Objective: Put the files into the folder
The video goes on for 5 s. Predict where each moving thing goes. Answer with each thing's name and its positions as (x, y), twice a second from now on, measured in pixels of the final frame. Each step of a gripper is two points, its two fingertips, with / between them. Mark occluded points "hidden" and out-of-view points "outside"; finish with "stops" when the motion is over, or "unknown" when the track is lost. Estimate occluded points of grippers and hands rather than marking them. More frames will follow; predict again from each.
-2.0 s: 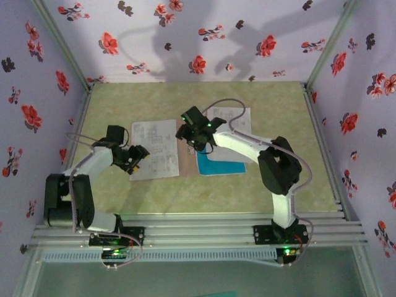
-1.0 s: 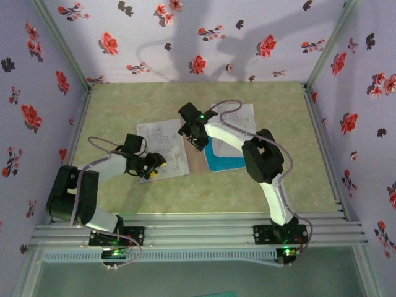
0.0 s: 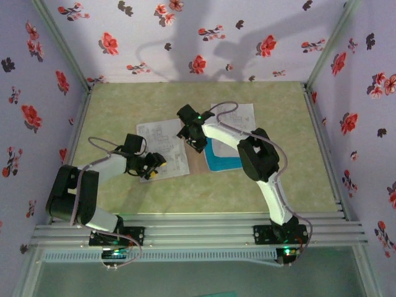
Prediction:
robot's right gripper: (184, 139)/(196, 149) (184, 140)/(197, 149) (185, 141)/(199, 149) (188, 141)/(202, 148) (181, 131)/(196, 139) (180, 140)/(194, 148) (181, 141)/(195, 150) stops

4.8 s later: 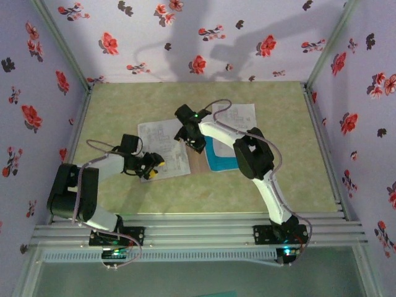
robot's left gripper: (156, 172)/(163, 164) (156, 172)/(163, 164) (156, 172)/(162, 164) (156, 172)/(162, 164) (155, 172)/(162, 164) (155, 172)/(161, 164) (155, 172)/(161, 164) (150, 172)/(157, 164) (158, 167)/(166, 159) (195, 170)/(202, 163) (201, 167)/(208, 160)
robot's right gripper: (183, 142)/(197, 151) (185, 141)/(199, 149) (186, 131)/(201, 140) (192, 126)/(207, 136) (187, 132)/(199, 145) (184, 119)/(195, 131) (183, 113)/(194, 126) (188, 108)/(199, 120) (220, 130)/(230, 143) (217, 129)/(226, 142) (216, 131)/(225, 143)

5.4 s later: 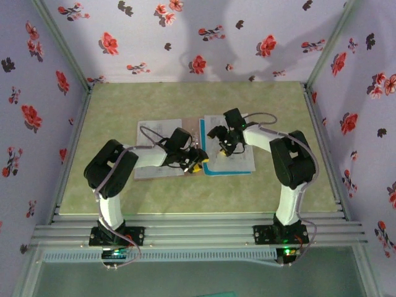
white printed sheet: (230, 143) (226, 146) (226, 146) (226, 146) (223, 146) stops
robot's left gripper: (202, 167)/(208, 161) (203, 167)/(208, 162) (205, 167)/(205, 167) (205, 167)/(205, 167) (203, 164)/(203, 164) (200, 164)/(200, 164) (200, 164)/(200, 164) (200, 161)/(200, 161) (199, 163)/(199, 163) (199, 163)/(199, 163) (197, 165)/(201, 160)
robot's right gripper: (210, 139)/(221, 151) (206, 143)/(217, 154) (207, 141)/(218, 155) (214, 132)/(226, 146) (216, 132)/(227, 147) (215, 133)/(227, 147) (215, 132)/(227, 147) (215, 132)/(227, 147) (215, 132)/(227, 147) (215, 132)/(228, 146) (205, 123)/(218, 132)

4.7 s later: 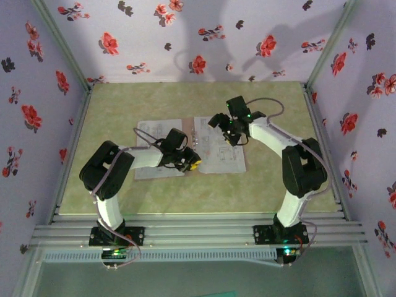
open pink folder with metal clip: (191, 147) (191, 147) (191, 147) (191, 147) (191, 147) (191, 146) (192, 145) (193, 145) (200, 143) (209, 142) (214, 141)
white printed sheet: (220, 145) (220, 145) (220, 145) (220, 145) (220, 145) (220, 144) (221, 143) (223, 142) (229, 138) (238, 132) (241, 127)
white printed sheet: (160, 148) (160, 148) (160, 148) (160, 148) (160, 148) (160, 148) (161, 148) (163, 147) (171, 148) (184, 150) (190, 152)
robot's left gripper: (198, 164)/(200, 162) (193, 162)/(198, 156) (168, 160)/(171, 156) (164, 164)/(168, 160) (164, 164)/(168, 160) (164, 164)/(168, 160) (165, 163)/(168, 159) (166, 163)/(169, 159) (177, 164)/(180, 160) (195, 165)/(198, 161) (204, 167)/(208, 161)
robot's right gripper: (212, 127)/(225, 139) (199, 120)/(211, 127) (186, 120)/(199, 125) (182, 121)/(195, 125) (179, 125)/(192, 128) (177, 126)/(190, 129) (177, 129)/(190, 132) (196, 124)/(207, 132) (203, 128)/(207, 139) (223, 127)/(227, 138) (222, 132)/(226, 141)

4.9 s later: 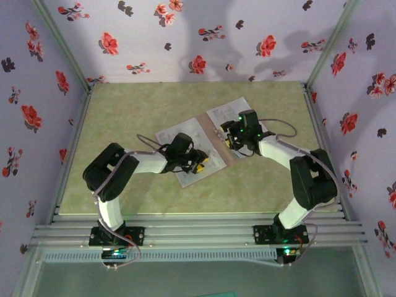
robot's left gripper: (204, 166)/(208, 160) (190, 160)/(195, 155) (184, 165)/(189, 161) (184, 166)/(188, 162) (184, 166)/(188, 162) (184, 167)/(188, 163) (190, 163)/(194, 159) (189, 167)/(193, 164) stops
robot's right gripper: (223, 129)/(226, 139) (221, 130)/(224, 138) (220, 129)/(222, 134) (220, 130)/(221, 133) (220, 131)/(221, 133) (221, 132)/(221, 133) (222, 137)/(222, 137) (225, 140)/(225, 140) stops

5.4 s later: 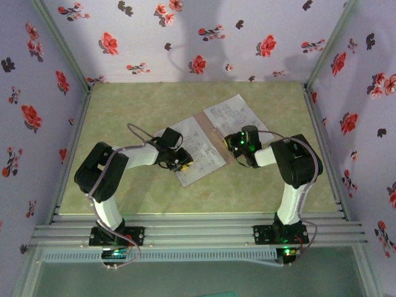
robot's left gripper: (187, 166)/(190, 163) (186, 164)/(190, 160) (205, 137)/(209, 133) (211, 132)/(213, 129) (212, 132)/(213, 131) (213, 133)/(213, 133) (213, 133)/(213, 133) (211, 133)/(214, 129) (214, 131)/(216, 128) (215, 131)/(215, 131) (215, 131)/(215, 131)
robot's right gripper: (226, 140)/(226, 140) (224, 138)/(224, 138) (221, 137)/(221, 137) (221, 136)/(221, 136) (220, 136)/(220, 136) (217, 133)/(218, 135) (217, 133)/(217, 134) (217, 132)/(217, 132) (219, 134)/(219, 134) stops

